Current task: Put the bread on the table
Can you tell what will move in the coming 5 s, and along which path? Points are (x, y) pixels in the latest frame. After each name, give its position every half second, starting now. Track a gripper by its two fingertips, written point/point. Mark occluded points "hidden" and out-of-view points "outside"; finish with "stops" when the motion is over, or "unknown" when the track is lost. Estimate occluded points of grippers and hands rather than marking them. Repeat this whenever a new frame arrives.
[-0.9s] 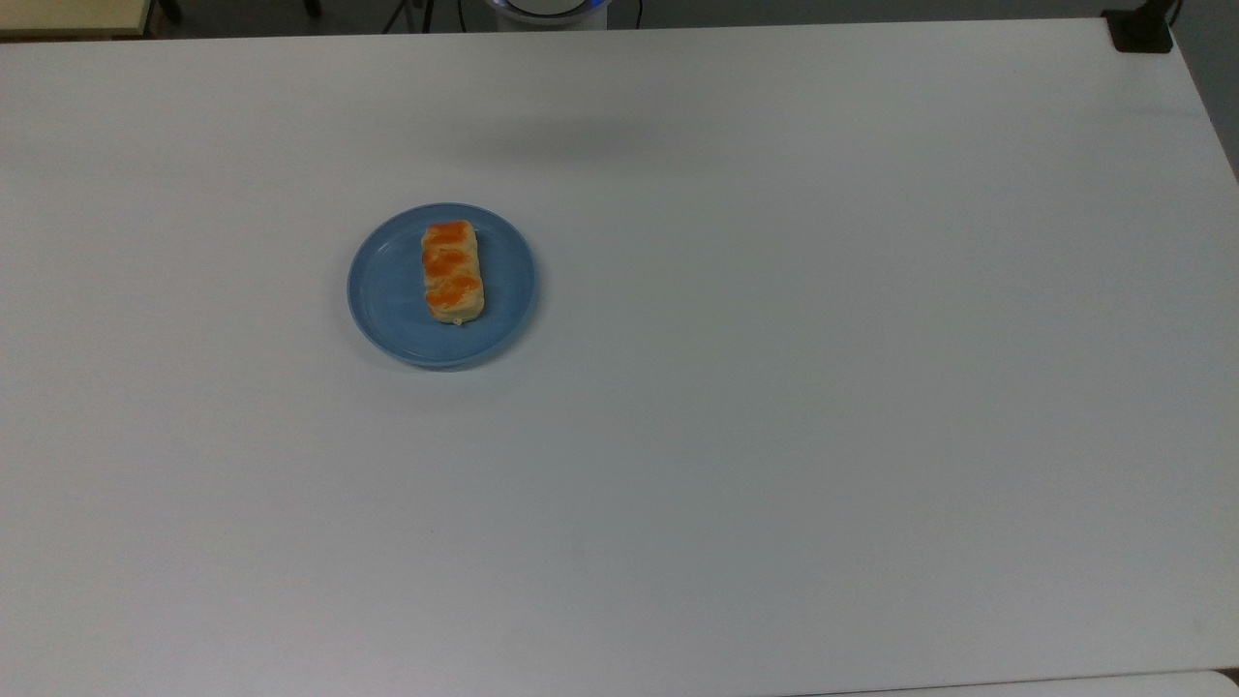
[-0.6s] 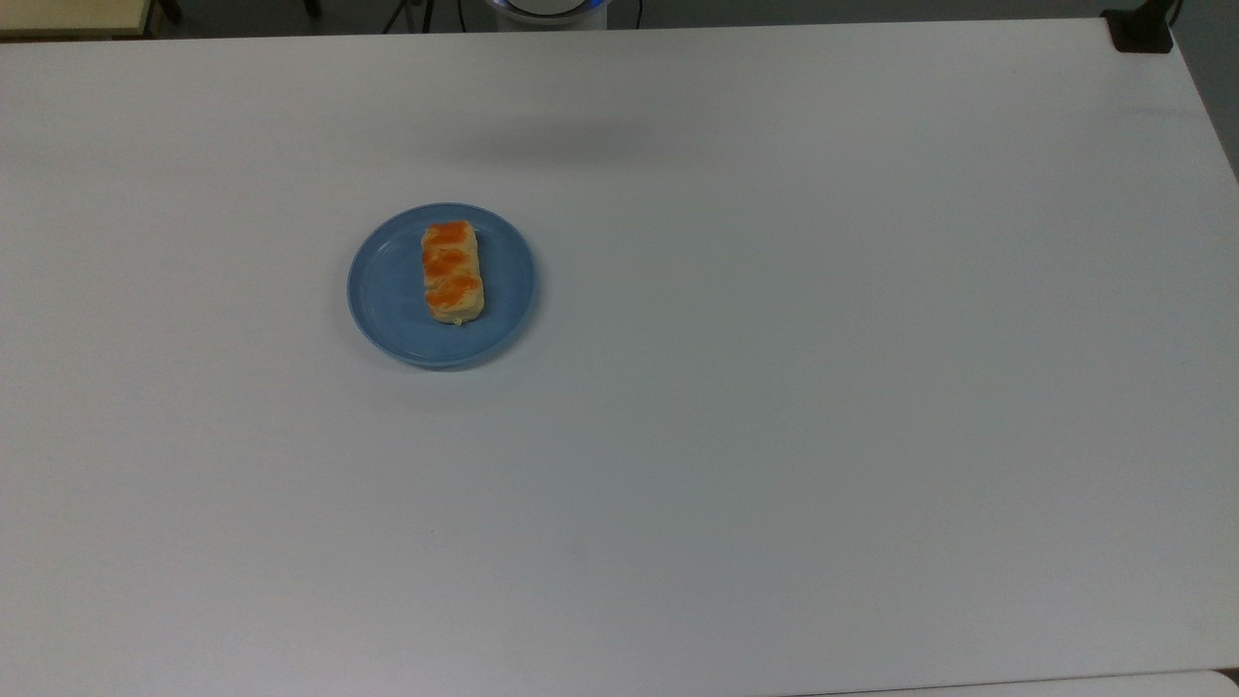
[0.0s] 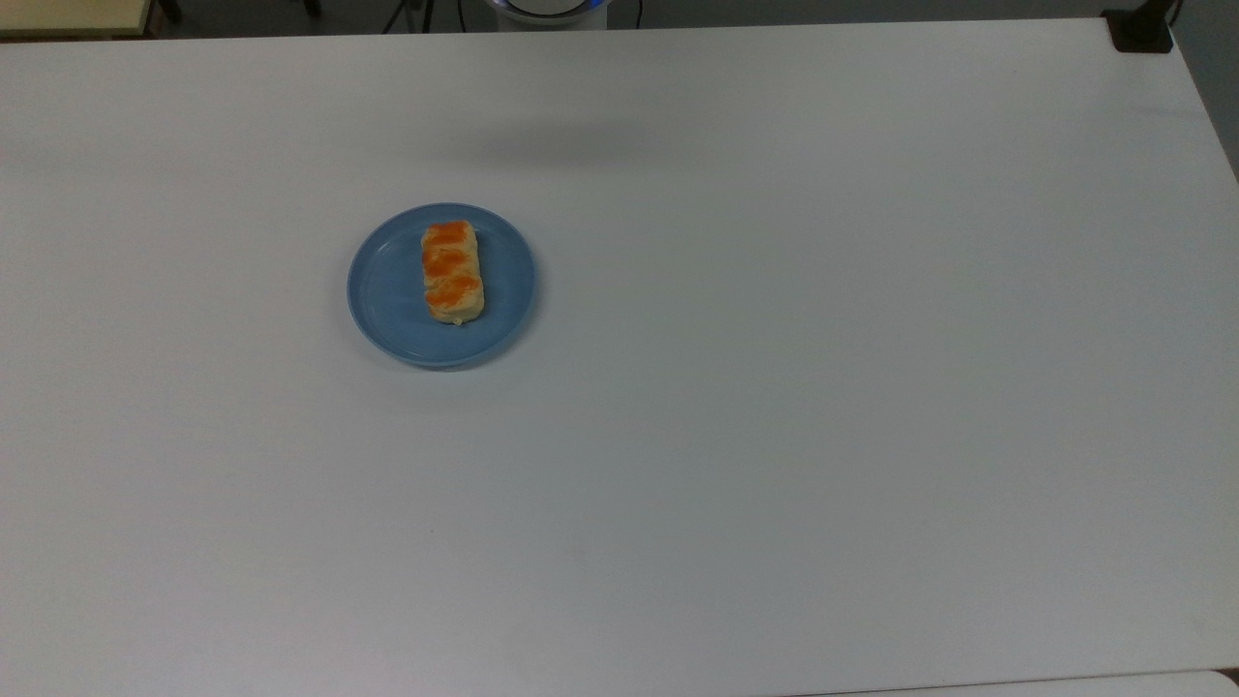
toasted bread loaf: (453, 273) (453, 273) (453, 273) (453, 273) (453, 273) (452, 279) (397, 275) (289, 254) (252, 265) (248, 277) (248, 277)
gripper: outside (336, 57)/(439, 59) (368, 165)/(459, 167) (381, 203)/(467, 205) (399, 249)/(481, 250) (433, 274)/(487, 274) (412, 279)/(429, 279) (276, 249)/(294, 249) (253, 264)/(266, 264) (230, 276)/(270, 276) (168, 237)/(254, 247)

